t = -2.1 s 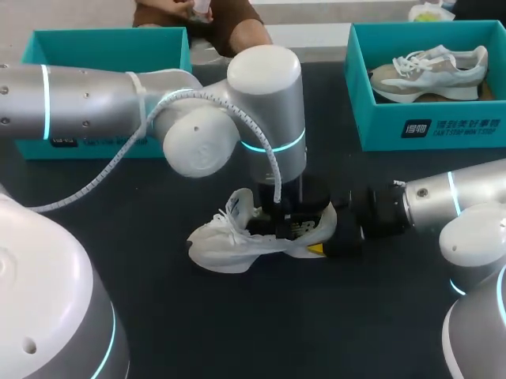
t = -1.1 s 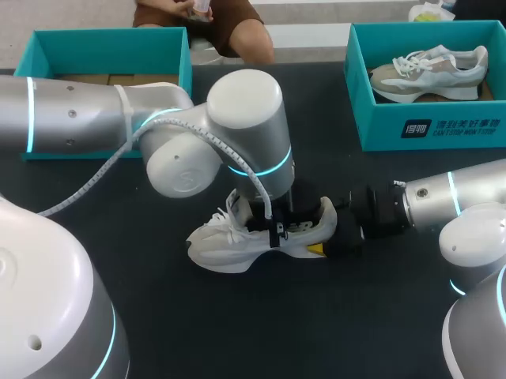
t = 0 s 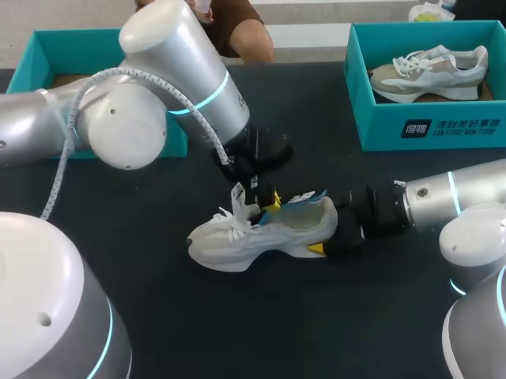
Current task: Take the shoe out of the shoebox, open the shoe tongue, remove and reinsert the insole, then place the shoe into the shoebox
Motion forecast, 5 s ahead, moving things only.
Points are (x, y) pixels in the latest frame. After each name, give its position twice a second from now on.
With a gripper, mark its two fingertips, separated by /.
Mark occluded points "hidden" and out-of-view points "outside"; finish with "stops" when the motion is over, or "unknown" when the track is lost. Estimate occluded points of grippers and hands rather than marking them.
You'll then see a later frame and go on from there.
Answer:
blue and black insole: (266, 219) (283, 215) (288, 217) (288, 217) (288, 217) (289, 216) (299, 210) (309, 200) (315, 180) (320, 161) (322, 138)
robot's left gripper: (275, 210)/(275, 211) (295, 209)/(295, 209) (306, 203)/(306, 227) (300, 206)/(301, 228) (301, 207)/(304, 227) (303, 206)/(307, 223) (316, 214)/(316, 216) (331, 186)/(332, 188) (339, 165)/(339, 167) (341, 143)/(342, 145) (342, 121)/(342, 123)

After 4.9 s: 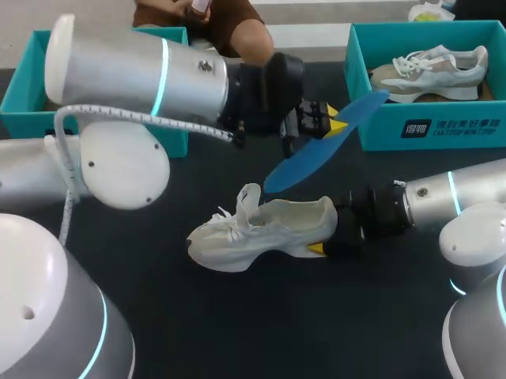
blue and black insole: (323, 143) (315, 118) (306, 99) (299, 99) (301, 96) (298, 101) (302, 107) (308, 112) (313, 118) (313, 125) (314, 132)
robot's left gripper: (343, 126)/(343, 128) (330, 95)/(329, 97) (314, 71)/(313, 72) (303, 79)/(302, 80) (302, 76)/(302, 77) (306, 64)/(306, 64) (288, 57)/(288, 56) (292, 54)/(292, 53) (324, 76)/(324, 75) (324, 88)/(324, 87) (324, 90)/(323, 89)

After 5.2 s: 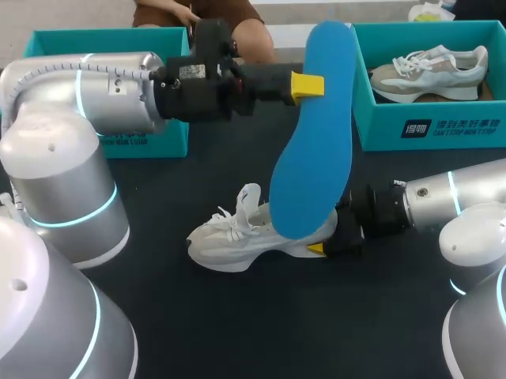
robot's right gripper: (308, 250)/(307, 219) (308, 250)/(307, 219) (308, 252)/(308, 217) (311, 249)/(310, 216) (317, 249)/(316, 216) (325, 240)/(327, 204) (325, 240)/(327, 203) (319, 231)/(320, 194) (313, 233)/(314, 197) (310, 230)/(312, 194) (293, 218)/(294, 183)

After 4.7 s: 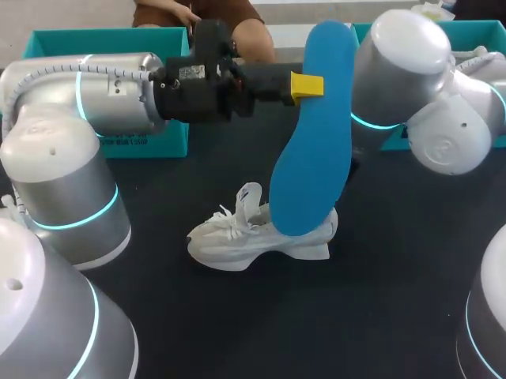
white sneaker: (259, 233) (259, 233) (259, 233) (258, 223) (266, 215) (274, 210) (281, 204) (279, 199) (275, 200) stops
robot's right gripper: (304, 223)/(306, 186) (286, 220)/(287, 188) (287, 225)/(288, 213) (287, 219)/(287, 218) (297, 222)/(298, 222) (303, 223)/(304, 223) (309, 220)/(310, 220) (307, 216)/(308, 215) (297, 221)/(298, 221) (286, 222)/(299, 223) (282, 212)/(318, 215)

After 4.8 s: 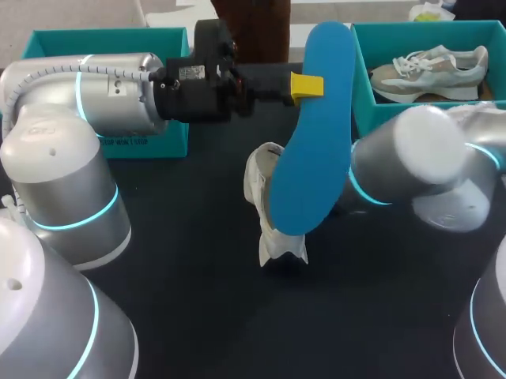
blue and black insole: (314, 133) (314, 133) (314, 133) (314, 133) (314, 133) (314, 133) (314, 132) (311, 131) (286, 110) (282, 103) (289, 106)
robot's left gripper: (323, 90)/(323, 89) (323, 90)/(323, 89) (323, 90)/(323, 89) (323, 90)/(323, 89) (323, 90)/(323, 89) (323, 90)/(323, 89) (323, 90)/(323, 89) (320, 98)/(320, 97) (284, 91)/(284, 93) (288, 91)/(288, 93) (290, 105)/(289, 107)
robot's right gripper: (276, 215)/(306, 217) (289, 212)/(324, 216) (287, 201)/(319, 210) (312, 184)/(333, 196) (327, 175)/(332, 192) (321, 159)/(324, 183) (330, 143)/(332, 170) stops

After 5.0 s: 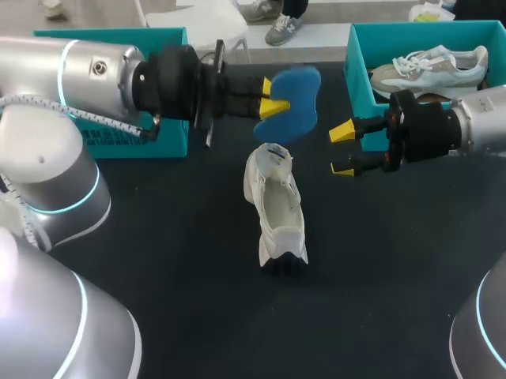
blue and black insole: (289, 106) (282, 126) (281, 138) (277, 146) (269, 157) (270, 162) (278, 171) (293, 173) (303, 174) (307, 177) (310, 180)
robot's left gripper: (290, 105)/(289, 107) (271, 130)/(270, 133) (277, 141)/(277, 143) (275, 151)/(274, 153) (266, 168)/(266, 170) (265, 170)/(264, 171) (275, 188)/(274, 190) (295, 195)/(294, 195) (305, 193)/(305, 194) (304, 194)/(299, 200) (282, 185)/(263, 209)
robot's right gripper: (330, 143)/(332, 170) (330, 143)/(331, 170) (330, 143)/(331, 170) (330, 143)/(331, 170) (330, 143)/(331, 170) (330, 143)/(331, 170) (314, 136)/(315, 165) (302, 148)/(302, 161) (301, 153)/(301, 155) (303, 155)/(303, 157) (308, 166)/(308, 167)

